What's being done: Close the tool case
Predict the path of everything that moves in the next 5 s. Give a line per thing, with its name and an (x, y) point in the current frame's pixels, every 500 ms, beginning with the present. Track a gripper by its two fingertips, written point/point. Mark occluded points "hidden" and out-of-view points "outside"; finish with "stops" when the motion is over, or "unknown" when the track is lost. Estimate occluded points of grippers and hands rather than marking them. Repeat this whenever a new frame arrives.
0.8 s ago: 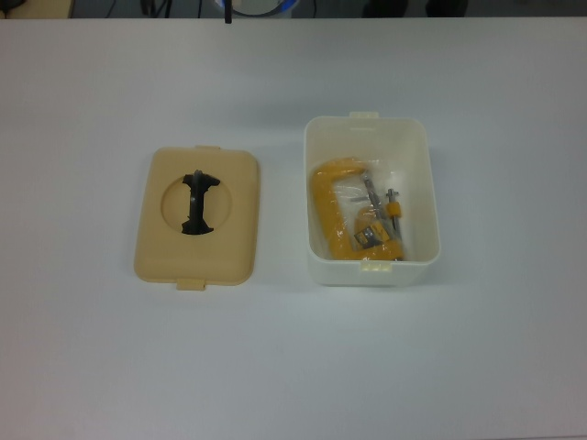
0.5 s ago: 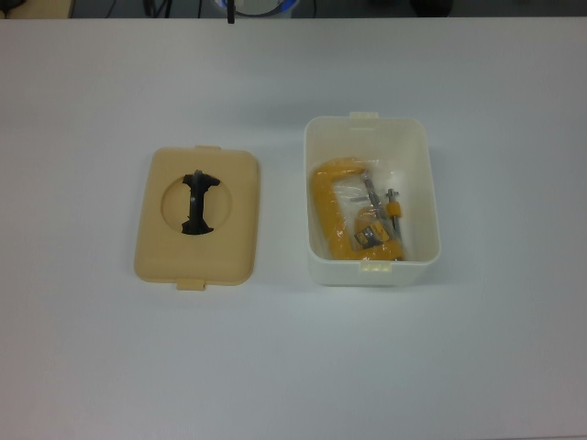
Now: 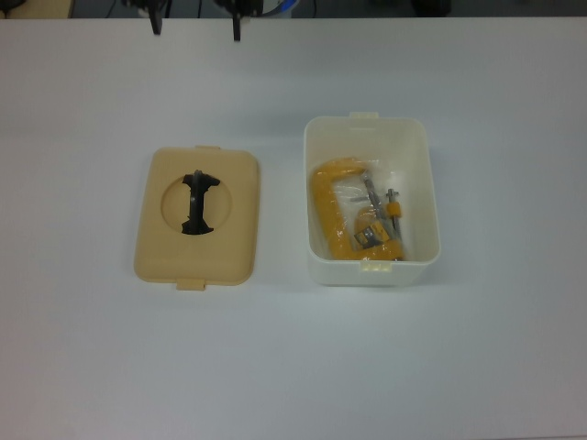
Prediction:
tan case lid with black handle: (197, 215) (197, 215) (197, 215) (197, 215) (197, 215) (197, 215) (195, 221) (190, 196) (197, 163) (233, 154) (288, 154)
gripper: (161, 33)/(233, 40) (163, 118)/(229, 123) (148, 159)/(209, 166) (155, 172)/(212, 179) (166, 179)/(221, 185) (185, 193)/(210, 197) (201, 199)/(207, 200) (182, 177)/(188, 178) (188, 121)/(195, 122) (229, 121)/(237, 122) (284, 121)/(291, 122)

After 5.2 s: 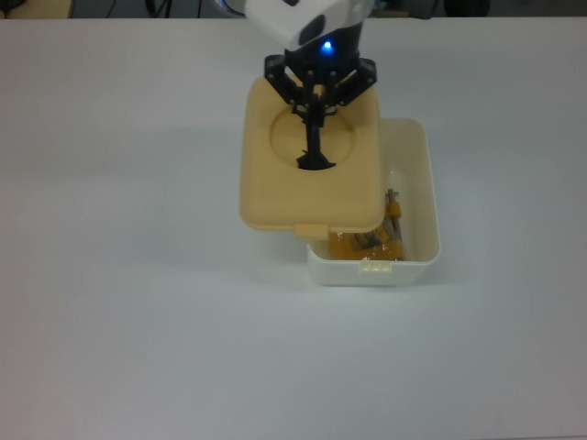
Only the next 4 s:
tan case lid with black handle: (313, 154) (333, 164) (345, 175) (364, 179) (369, 181) stops
gripper: (311, 123)/(318, 123) (333, 136)/(341, 136) (345, 149)/(353, 150) (366, 148)/(374, 148) (361, 150)/(387, 151) (343, 144)/(405, 147) (318, 121)/(383, 127) (225, 79)/(294, 89) (144, 17)/(217, 29)

